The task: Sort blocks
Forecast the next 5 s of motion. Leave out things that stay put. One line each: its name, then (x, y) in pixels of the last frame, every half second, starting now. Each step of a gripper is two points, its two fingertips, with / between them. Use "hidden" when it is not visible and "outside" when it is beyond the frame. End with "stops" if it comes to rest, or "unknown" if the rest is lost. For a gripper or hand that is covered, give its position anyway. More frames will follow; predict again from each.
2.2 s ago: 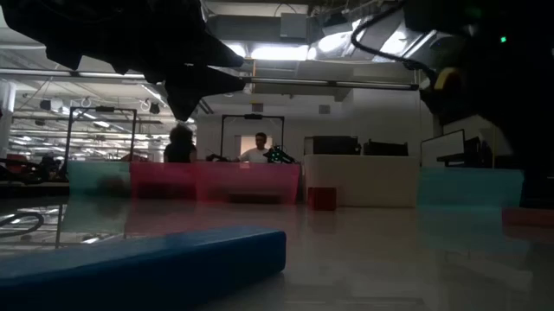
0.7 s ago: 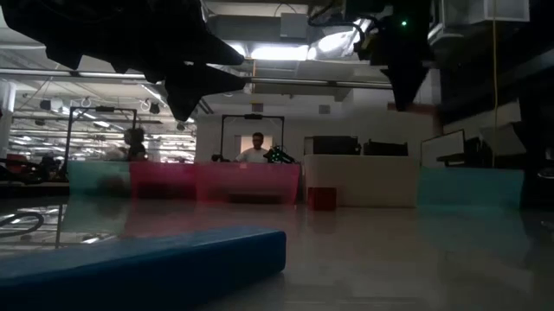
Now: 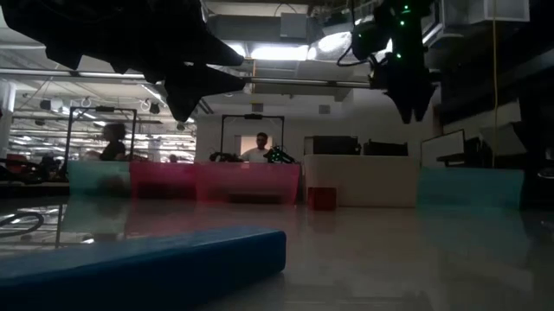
thick red block: (322, 199) (322, 199) (322, 199) (323, 199) (324, 199) (324, 200) (323, 199) (318, 199) (313, 198) (302, 197) (291, 197)
robot's left gripper: (242, 83)/(240, 63) (243, 85)/(241, 65) (243, 90)/(241, 72) (235, 97)/(232, 78) (233, 101)/(230, 83) (233, 101)/(230, 83) (233, 98)/(230, 79) (190, 71)/(186, 53) (149, 59)/(142, 40) (136, 74)/(129, 58) (136, 75)/(128, 59)
robot's right gripper: (408, 124)/(418, 121) (345, 104)/(363, 110) (316, 163)/(339, 165) (302, 201)/(327, 204) (304, 171)/(328, 173) (310, 201)/(334, 201) (312, 206)/(326, 205) (254, 150)/(255, 150) (259, 147)/(261, 147) (294, 156)/(308, 157) (292, 187)/(326, 189)

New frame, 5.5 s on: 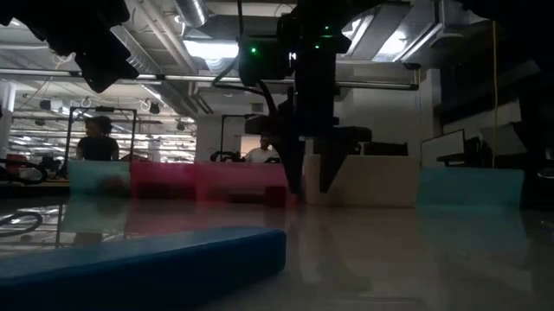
thick red block: (280, 196) (280, 196) (280, 196) (278, 196) (272, 196) (246, 186) (170, 129) (163, 77) (152, 43) (150, 29) (149, 33)
robot's left gripper: (136, 75)/(128, 59) (136, 75)/(128, 59) (136, 75)/(128, 59) (136, 75)/(128, 59) (136, 75)/(128, 59) (136, 74)/(129, 57) (128, 36)/(120, 15) (139, 31)/(137, 12) (142, 41)/(143, 25) (146, 41)/(145, 26) (152, 50)/(152, 40)
robot's right gripper: (295, 193)/(323, 193) (257, 184)/(288, 192) (261, 183)/(290, 190) (267, 191)/(284, 195) (269, 194)/(280, 196) (263, 196)/(273, 199) (163, 122)/(166, 125) (167, 79)/(169, 83) (156, 49)/(157, 53) (156, 31)/(156, 35) (155, 35)/(155, 40)

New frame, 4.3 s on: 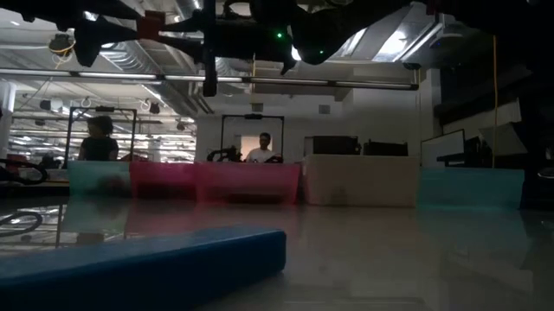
thick red block: (151, 26) (149, 33) (150, 33) (146, 36) (121, 78) (101, 114) (101, 128) (112, 143) (128, 156) hidden hidden
robot's left gripper: (142, 37)/(141, 21) (152, 50)/(152, 36) (152, 46)/(152, 45) (148, 46)/(148, 45) (141, 66)/(141, 66) (98, 121)/(99, 120) (88, 142)/(89, 142) (112, 122)/(114, 122) (127, 141)/(130, 140) (126, 148)/(139, 141) (149, 153)/(160, 144)
robot's right gripper: (156, 31)/(156, 35) (155, 33)/(156, 38) (154, 34)/(155, 41) (161, 43)/(164, 72) (181, 57)/(182, 84) outside/(139, 14) outside outside outside/(169, 6) (239, 1)/(245, 120) (248, 169)/(226, 178)

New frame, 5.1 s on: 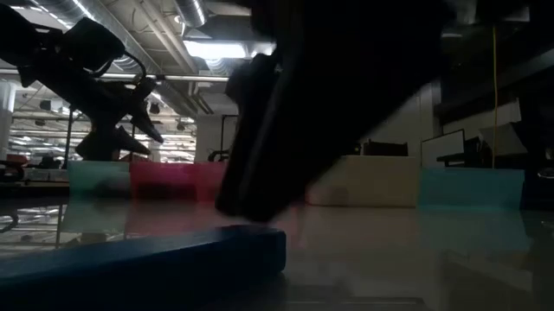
long blue block: (145, 270) (147, 275) (130, 275) (126, 274) (126, 274) (126, 274) (126, 274) (149, 271) (186, 267) (213, 253) (227, 224)
robot's left gripper: (150, 153)/(161, 144) (152, 153)/(163, 143) (152, 153)/(163, 143) (152, 153)/(163, 143) (147, 158)/(158, 149) (142, 162)/(154, 153) stops
robot's right gripper: (250, 212)/(227, 208) (267, 256)/(233, 243) (222, 263)/(189, 236) (221, 259)/(169, 219) (224, 231)/(158, 190) (199, 54)/(221, 103) (138, 14)/(263, 90) (42, 156)/(194, 237) (148, 238)/(274, 290) (242, 233)/(309, 248) (216, 189)/(263, 202)

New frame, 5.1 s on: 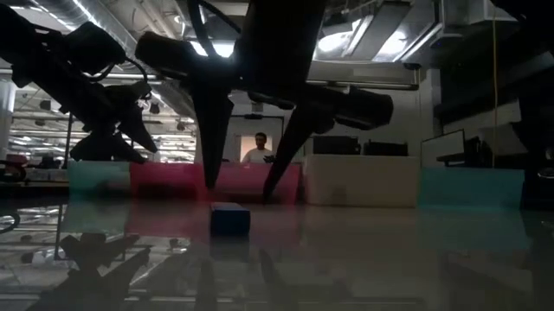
long blue block: (229, 219) (209, 205) (190, 207) (151, 164) (140, 120) (185, 134) hidden hidden hidden hidden hidden
robot's left gripper: (144, 162)/(154, 153) (144, 163)/(154, 154) (142, 164)/(152, 155) (146, 159)/(155, 149) (165, 90)/(168, 77) (150, 38)/(149, 26) (147, 54)/(147, 42) (145, 62)/(146, 51) stops
robot's right gripper: (213, 188)/(260, 201) (184, 210)/(232, 226) (204, 219)/(240, 230) (179, 184)/(190, 189) (140, 115)/(146, 121) (188, 120)/(194, 126) (190, 111)/(200, 125) (242, 17)/(251, 36) outside/(377, 9) (505, 37)/(552, 33) outside

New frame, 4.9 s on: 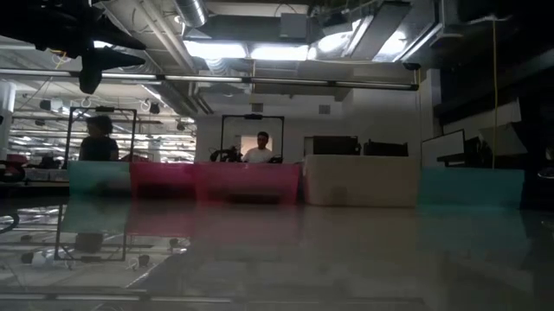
green block: hidden hidden hidden hidden (409, 138) (281, 104) (267, 142) hidden hidden hidden hidden
robot's left gripper: (145, 64)/(146, 52) (145, 62)/(145, 51) (124, 20)/(119, 11) outside (144, 44)/(144, 44) (158, 50)/(158, 50) (154, 67)/(154, 67) (136, 64)/(136, 64) (118, 63)/(118, 63) (130, 64)/(130, 64) (130, 65)/(130, 65)
robot's right gripper: outside outside outside outside (390, 151)/(408, 158) (265, 102)/(275, 109) (253, 135)/(263, 143) (240, 128)/(252, 140) (242, 64)/(253, 78) (296, 4)/(323, 25) outside

